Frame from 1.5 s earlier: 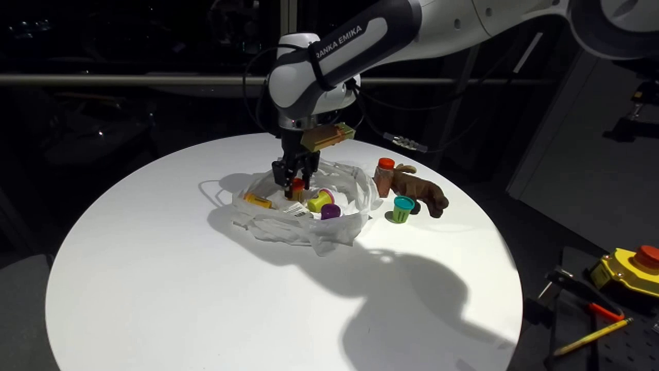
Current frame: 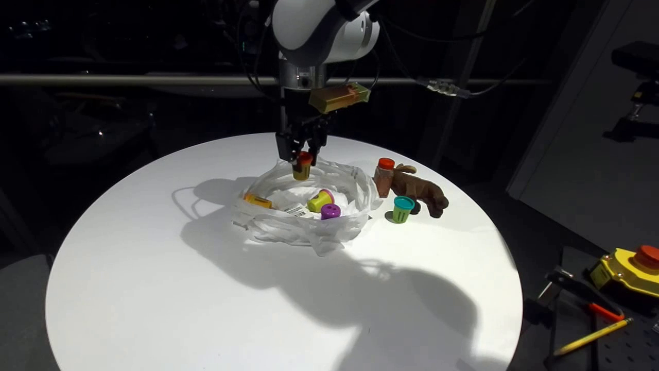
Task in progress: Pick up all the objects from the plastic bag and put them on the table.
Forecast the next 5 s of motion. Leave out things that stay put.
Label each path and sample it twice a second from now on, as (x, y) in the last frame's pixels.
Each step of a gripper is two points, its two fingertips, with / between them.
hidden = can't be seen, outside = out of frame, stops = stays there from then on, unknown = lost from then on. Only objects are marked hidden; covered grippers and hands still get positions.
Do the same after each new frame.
yellow tub with orange-red lid: (302, 166) (340, 191) (379, 215) (423, 240) (437, 242) (415, 232) (406, 231) stops
gripper: (312, 165)/(300, 172) (338, 184)/(324, 192) (370, 207)/(355, 216) (442, 243)/(428, 254) (448, 240)/(435, 251) (420, 230)/(408, 240) (417, 212)/(405, 221) (429, 188)/(410, 202) (426, 173)/(406, 186) stops

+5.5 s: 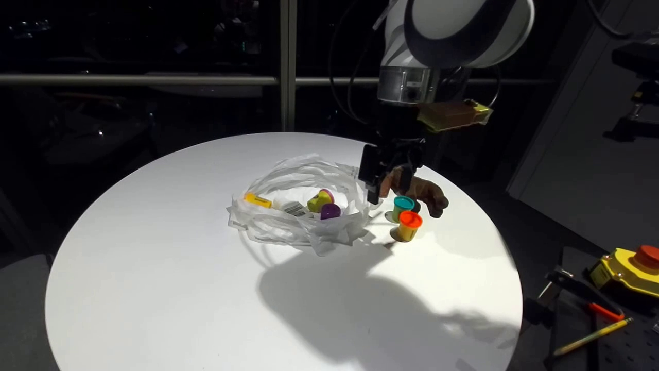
yellow-green tub with pink lid: (320, 201) (320, 201) (320, 201) (320, 201) (320, 201) (320, 201) (319, 198) (322, 197) (333, 200) (372, 230) (421, 274)
gripper: (403, 190)/(375, 202) (362, 192)/(325, 196) (349, 199)/(312, 199) (343, 199)/(308, 197) (346, 196)/(312, 194) (339, 203)/(305, 201) (329, 206)/(307, 205) (328, 198)/(313, 198) (340, 205)/(323, 209) (388, 237)/(371, 249) (440, 276)/(428, 294)

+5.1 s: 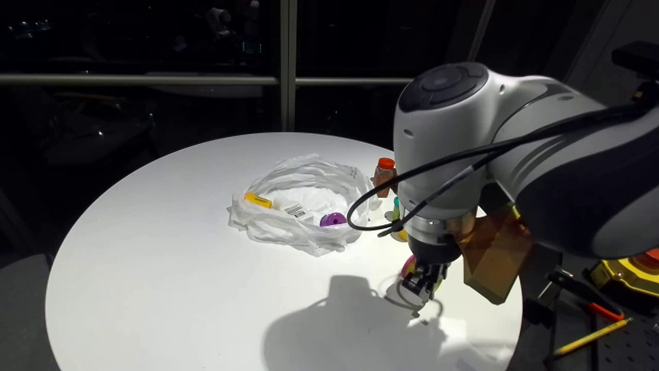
yellow-green tub with pink lid: (421, 275) (402, 266) (401, 260) stops
purple tub: (333, 224) (334, 224) (334, 224) (334, 224) (334, 224) (334, 224) (333, 224) (333, 221) (337, 210) (342, 199) (350, 208)
gripper: (438, 276)/(427, 294) (418, 266)/(407, 281) (408, 229)/(386, 258) (383, 197)/(356, 221) (355, 198)/(325, 213) (345, 213)/(314, 228) (343, 214)/(311, 230) (353, 215)/(320, 232) (353, 221)/(331, 231) (354, 202)/(338, 209) (345, 184)/(328, 191)

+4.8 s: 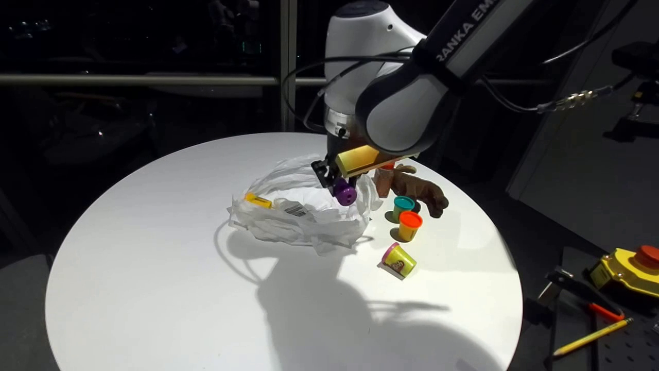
purple tub: (344, 192) (360, 232) (377, 273) (374, 277) (368, 275) stops
gripper: (351, 187)/(334, 193) (344, 201)/(328, 210) (375, 264)/(364, 281) (370, 262)/(359, 280) (366, 242)/(345, 273) (361, 189)/(332, 208) (333, 189)/(302, 201) (300, 195)/(268, 210) (298, 186)/(268, 200) (304, 179)/(275, 191) (307, 191)/(278, 205)

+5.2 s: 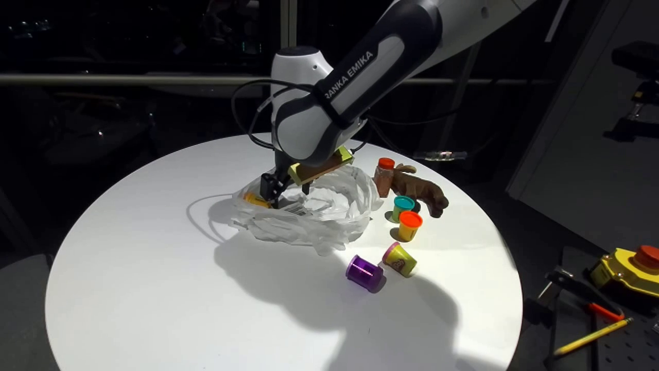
white bottle with barcode: (292, 210) (293, 210) (298, 197) (303, 182) (305, 213) (315, 268) (324, 305) (325, 310) stops
gripper: (305, 193)/(277, 207) (297, 200)/(280, 209) (293, 199)/(282, 205) (297, 170)/(286, 175) (292, 178)/(279, 186) (295, 254)/(282, 268) (306, 287)/(295, 303) (308, 229)/(285, 259) (318, 177)/(300, 202) (310, 172)/(292, 194) (299, 186)/(279, 208)

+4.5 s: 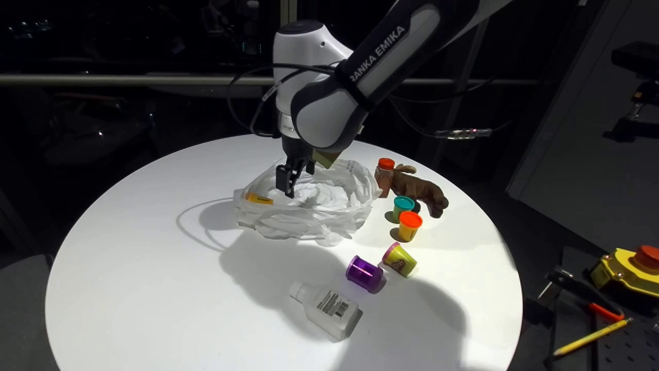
yellow tub with yellow lid: (259, 201) (259, 202) (259, 203) (260, 204) (263, 198) (272, 195) (288, 178) (277, 189) (267, 250) (269, 261) (270, 272)
white plastic bag: (306, 200) (306, 200) (306, 200) (307, 200) (313, 200) (322, 199) stops
gripper: (310, 173)/(291, 195) (297, 187)/(278, 209) (278, 189)/(257, 211) (275, 192)/(256, 215) (269, 191)/(257, 206) (272, 192)/(263, 204) (293, 173)/(284, 184) (280, 180)/(269, 194) (269, 240)/(257, 259) (263, 283)/(250, 306) (284, 256)/(268, 283)

